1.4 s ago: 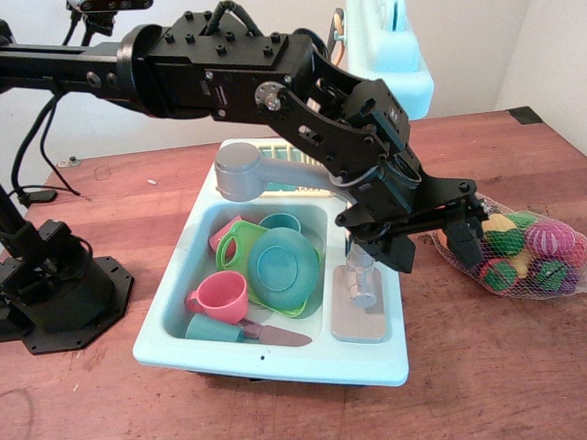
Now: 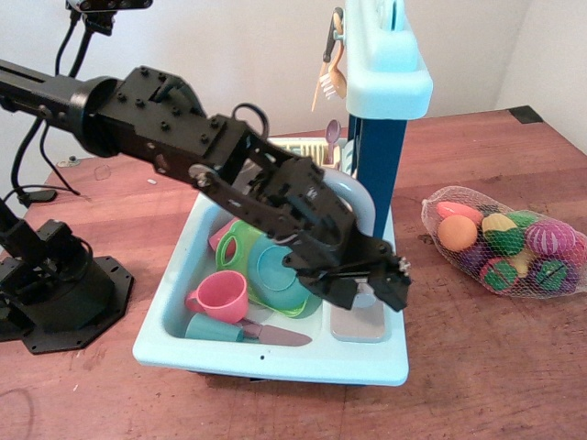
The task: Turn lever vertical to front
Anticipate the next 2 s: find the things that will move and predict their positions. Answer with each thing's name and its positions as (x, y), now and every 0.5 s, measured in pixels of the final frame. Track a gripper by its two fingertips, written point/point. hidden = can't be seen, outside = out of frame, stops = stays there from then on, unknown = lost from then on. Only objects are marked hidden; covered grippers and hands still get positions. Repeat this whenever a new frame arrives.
black robot gripper: (346, 307)/(399, 310) (328, 327)/(375, 331) (282, 325)/(324, 329) (218, 311)/(257, 313) (190, 311)/(227, 313)

